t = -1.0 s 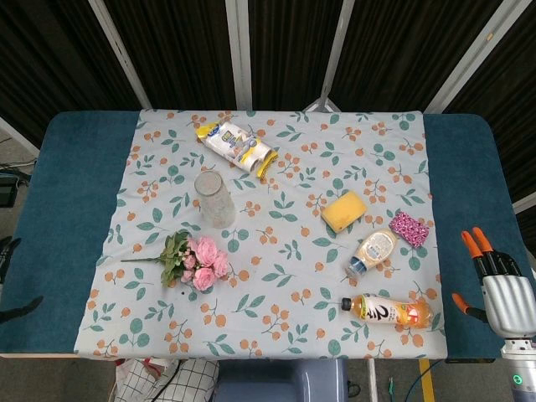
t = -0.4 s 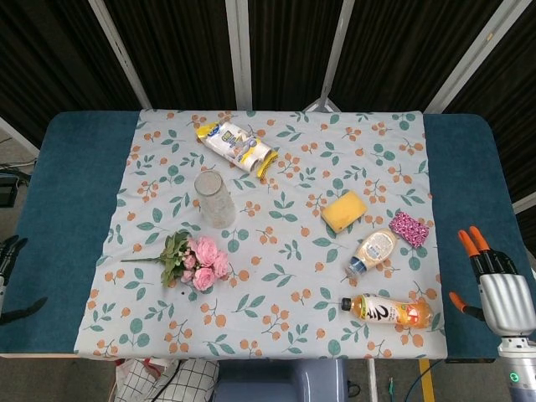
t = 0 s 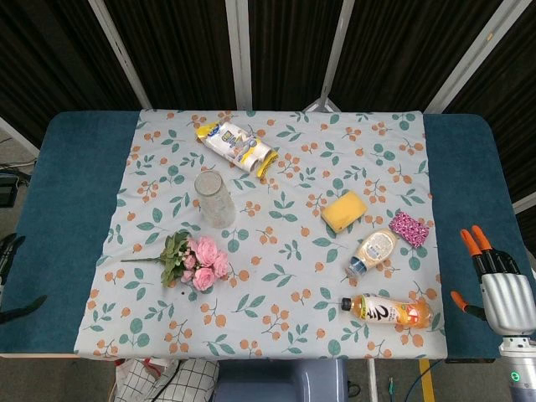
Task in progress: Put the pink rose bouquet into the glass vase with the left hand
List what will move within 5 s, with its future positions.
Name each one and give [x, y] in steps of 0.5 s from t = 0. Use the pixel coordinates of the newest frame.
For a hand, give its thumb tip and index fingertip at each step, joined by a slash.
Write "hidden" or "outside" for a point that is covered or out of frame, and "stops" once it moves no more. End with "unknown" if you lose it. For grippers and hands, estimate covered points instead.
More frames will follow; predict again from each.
pink rose bouquet: [190, 261] [190, 261] [190, 261] [190, 261] [190, 261] [192, 265] [194, 268] [197, 256] [214, 221] [231, 172] [241, 138]
left robot hand: [46, 296]/[25, 236] [86, 283]/[75, 223] [147, 282]/[150, 225] [177, 285]/[185, 231] [192, 287]/[203, 234] [196, 283]/[206, 241] [200, 277]/[207, 242] [200, 265]/[208, 228] [207, 234]/[216, 189] [221, 185]/[222, 135] [233, 151]/[230, 97]
right robot hand: [452, 291]/[463, 229] [454, 292]/[466, 229] [456, 291]/[468, 229] [457, 291]/[470, 228] [459, 290]/[474, 228] [459, 290]/[475, 228] [460, 290]/[477, 227] [458, 291]/[473, 228] [458, 291]/[473, 228] [462, 288]/[478, 226] [465, 285]/[483, 224]

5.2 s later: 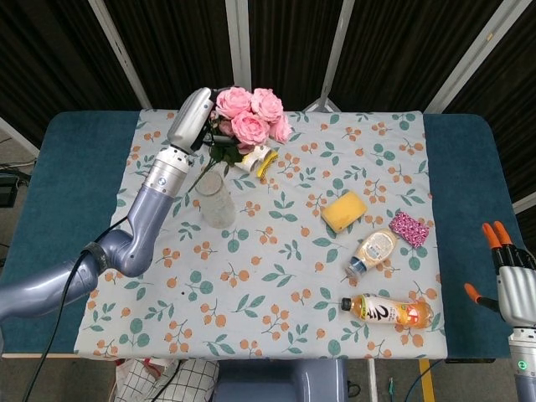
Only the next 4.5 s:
pink rose bouquet: [243, 128] [265, 123] [266, 142] [232, 156] [227, 162] [204, 169] [187, 171] stops
left robot hand: [237, 141]/[234, 87] [261, 137]/[257, 84] [258, 157]/[260, 104] [217, 168]/[232, 118] [205, 175]/[231, 123] [179, 178]/[204, 120] [158, 186]/[168, 129] [147, 196]/[146, 138] [113, 237]/[107, 182] [75, 287]/[61, 237]
right robot hand: [466, 284]/[485, 224] [472, 280]/[496, 220] [470, 280]/[493, 221] [463, 283]/[485, 223] [459, 285]/[479, 225] [456, 287]/[475, 226] [451, 288]/[469, 227] [449, 289]/[467, 228] [449, 291]/[465, 229] [449, 292]/[463, 230]

